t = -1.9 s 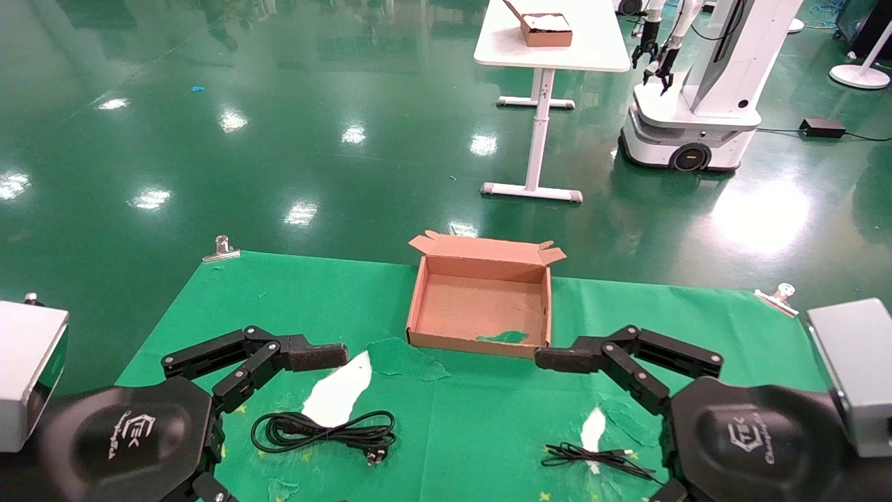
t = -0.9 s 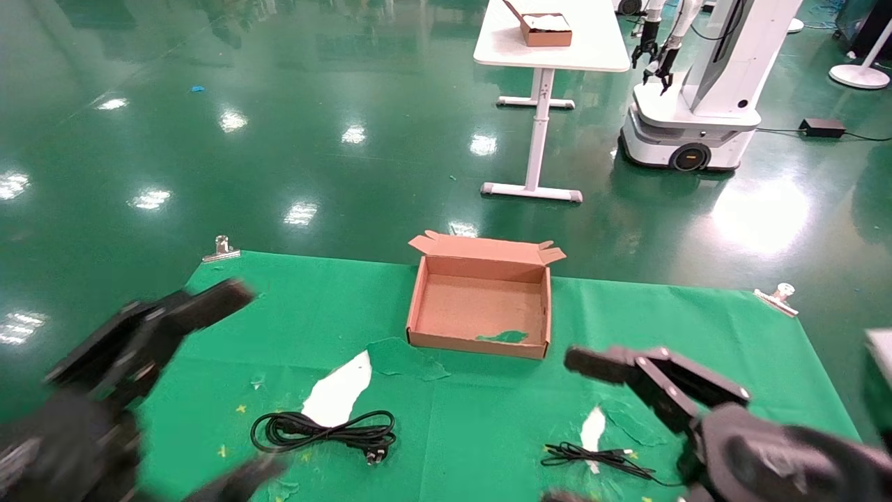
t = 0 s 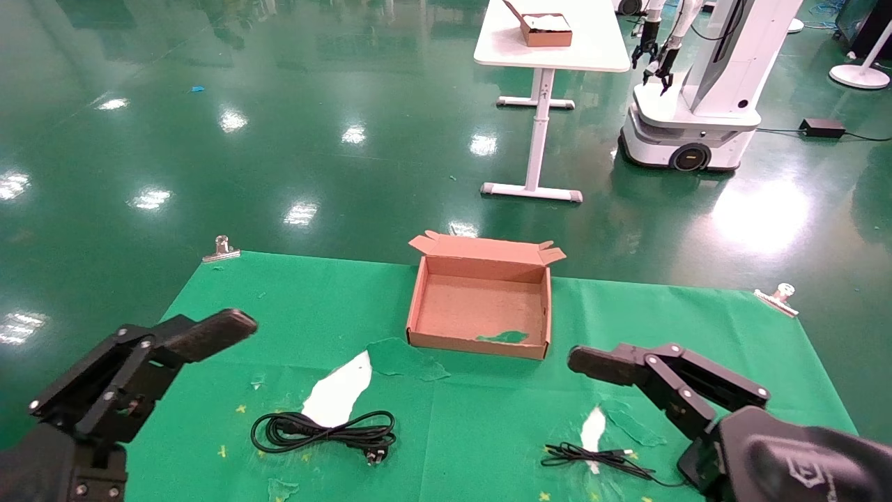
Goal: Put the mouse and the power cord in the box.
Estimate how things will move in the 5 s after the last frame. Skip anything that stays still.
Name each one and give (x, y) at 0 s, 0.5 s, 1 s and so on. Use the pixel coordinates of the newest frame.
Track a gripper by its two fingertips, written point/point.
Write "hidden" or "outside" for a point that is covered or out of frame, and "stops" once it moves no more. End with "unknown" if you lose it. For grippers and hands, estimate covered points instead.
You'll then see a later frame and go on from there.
robot's left gripper: outside/(229, 353) outside/(287, 365) outside/(322, 373) outside/(335, 376) (335, 498)/(334, 375) stops
robot's right gripper: (580, 479)/(590, 360) (565, 483)/(575, 362) (553, 484)/(563, 362) (546, 482)/(554, 361) stops

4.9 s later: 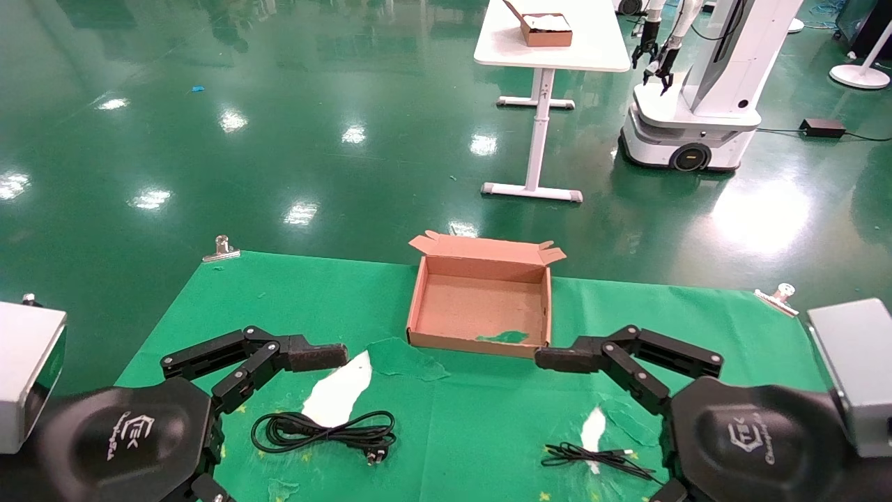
robot's left gripper: (336, 499)/(335, 375) (336, 499)/(335, 375) (336, 500)/(335, 375) outside/(357, 469) outside/(349, 445) (345, 480)/(357, 418) (325, 448)/(334, 394) stops
robot's right gripper: (544, 480)/(551, 360) (544, 480)/(551, 360) (544, 481)/(551, 360) outside/(561, 426) outside/(599, 463) outside/(597, 458) outside/(613, 465) outside/(658, 467) (632, 469)/(625, 409) (598, 465)/(592, 408) (601, 469)/(596, 413)

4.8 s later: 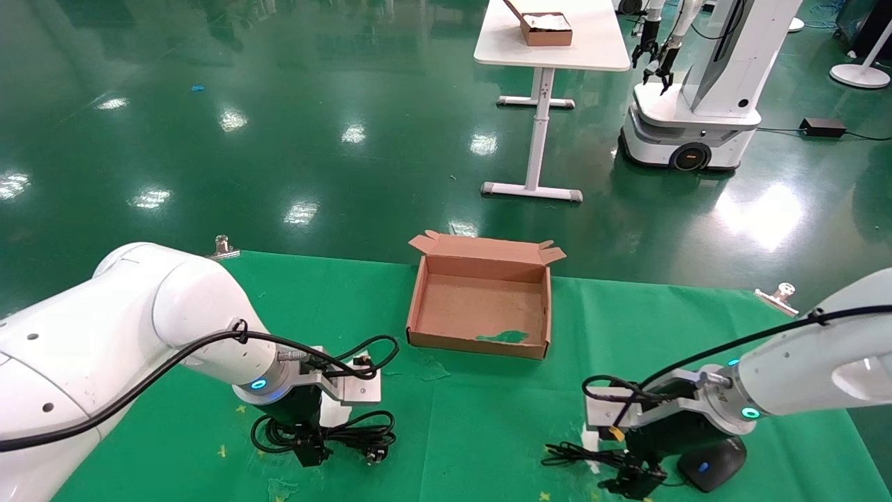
black coiled power cord: (323, 434) (323, 434) (323, 427) (325, 421) (440, 303) (479, 289) (495, 291) (480, 317) stops
black wired mouse: (702, 460) (702, 460) (702, 460) (701, 459) (690, 396) (721, 373) (719, 355) (666, 343) (583, 317) (517, 304) (499, 314)
robot's left gripper: (323, 448)/(330, 394) (325, 444)/(331, 398) (327, 436)/(331, 408) (337, 417)/(338, 408) (431, 316)/(431, 309) (487, 273)/(489, 266) (489, 275)/(491, 265) (438, 244)/(440, 221) (339, 225)/(339, 182) stops
robot's right gripper: (602, 470)/(595, 413) (600, 468)/(595, 415) (597, 461)/(593, 425) (597, 438)/(595, 425) (633, 333)/(633, 329) (695, 281)/(695, 277) (686, 276)/(686, 271) (636, 260)/(636, 255) (545, 234)/(545, 229) (489, 246)/(489, 242) (510, 269)/(510, 265)

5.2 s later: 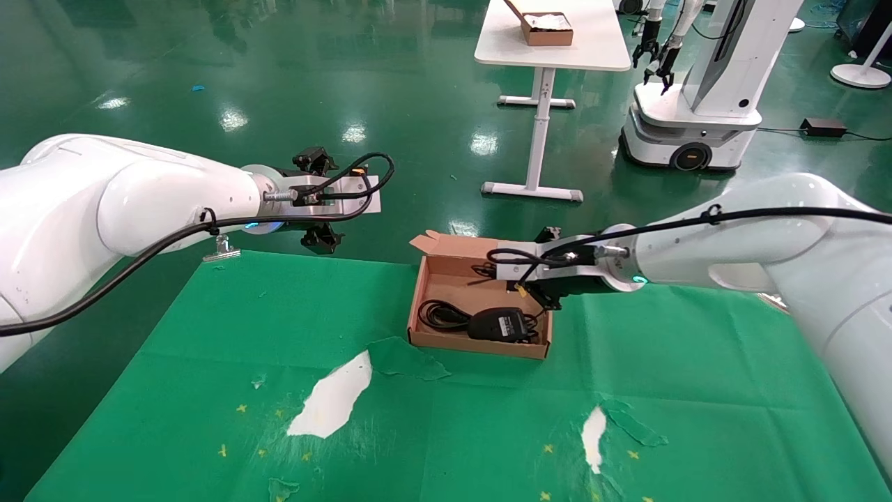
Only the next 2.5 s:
robot's left gripper: (336, 229)/(335, 178) (337, 229)/(336, 178) (337, 230)/(336, 178) (341, 243)/(338, 192) (378, 332)/(366, 283) (415, 389)/(396, 337)
robot's right gripper: (515, 270)/(515, 265) (510, 276)/(510, 261) (489, 306)/(497, 270) (480, 325)/(500, 273) (494, 349)/(518, 284) (528, 433)/(543, 332)

